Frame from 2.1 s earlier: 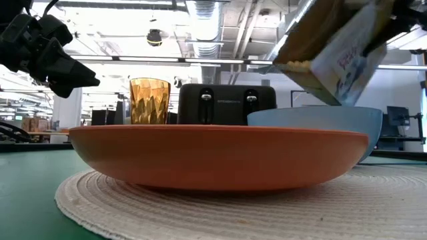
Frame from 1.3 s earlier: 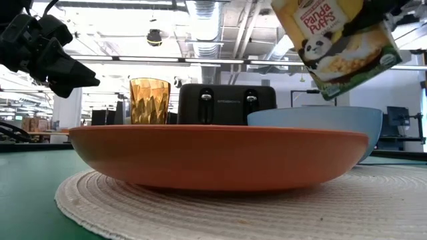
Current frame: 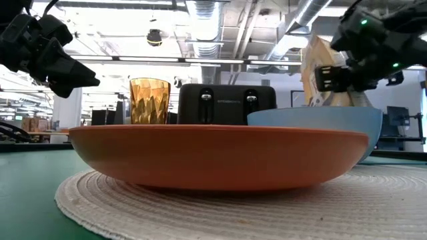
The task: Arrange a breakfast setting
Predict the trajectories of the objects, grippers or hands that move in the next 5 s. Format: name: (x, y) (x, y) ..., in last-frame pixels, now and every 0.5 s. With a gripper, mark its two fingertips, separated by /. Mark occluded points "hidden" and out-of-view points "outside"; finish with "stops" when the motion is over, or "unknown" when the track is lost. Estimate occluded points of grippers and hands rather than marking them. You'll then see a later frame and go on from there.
yellow Panda Puffs cereal box: (336, 89) (327, 92) (320, 96) (321, 97) stops
robot's left gripper: (99, 82)/(96, 76) (99, 82)/(95, 76) (99, 82)/(96, 76) (99, 82)/(96, 76) (99, 82)/(96, 76) (99, 82)/(96, 76) (99, 82)/(96, 76) (99, 82)/(96, 76) (99, 82)/(96, 76) (99, 82)/(96, 76) (105, 77)/(105, 71)
robot's right gripper: (327, 90)/(339, 89) (320, 102)/(332, 101) (314, 115)/(328, 114) (310, 108)/(335, 109) (313, 102)/(339, 106) (316, 95)/(339, 102) (314, 76)/(330, 96) (303, 37)/(312, 71) outside/(301, 34) outside/(303, 24) outside

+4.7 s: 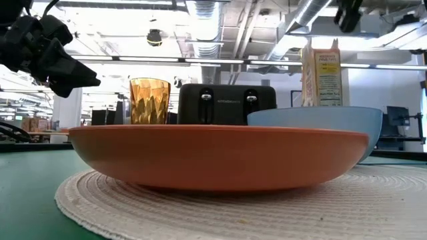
robot's left gripper: (100, 82)/(97, 76) (108, 66)/(106, 58) (108, 65)/(108, 56) (109, 54)/(107, 43) (100, 1)/outside outside (86, 9)/outside (31, 17)/(42, 5) outside outside outside
robot's right gripper: outside outside outside (377, 27)/(375, 28) (363, 49)/(362, 50) (366, 70)/(365, 72) stops

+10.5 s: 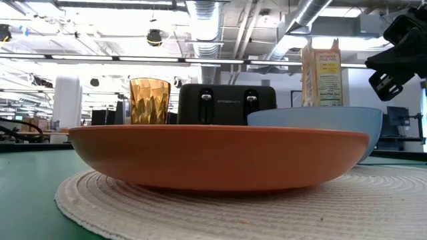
red apple: hidden hidden (23, 6) (115, 24) (162, 46) (175, 78) (179, 105) (186, 121) (189, 128) (194, 128) (195, 127)
robot's left gripper: outside outside (16, 25)/outside (126, 56)/(157, 25) (170, 73)/(197, 42) (177, 118)/(205, 90) (190, 138)/(221, 109) (190, 152)/(223, 126) (187, 155)/(228, 123) (184, 155)/(229, 118) (185, 148)/(229, 108)

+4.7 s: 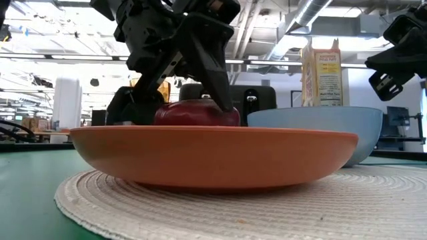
robot's left gripper: (187, 150)/(232, 111) (181, 134)/(223, 95) (184, 47)/outside (150, 5)/outside (97, 17)/outside (78, 37)/(5, 4) (66, 24)/outside (66, 29)/outside stops

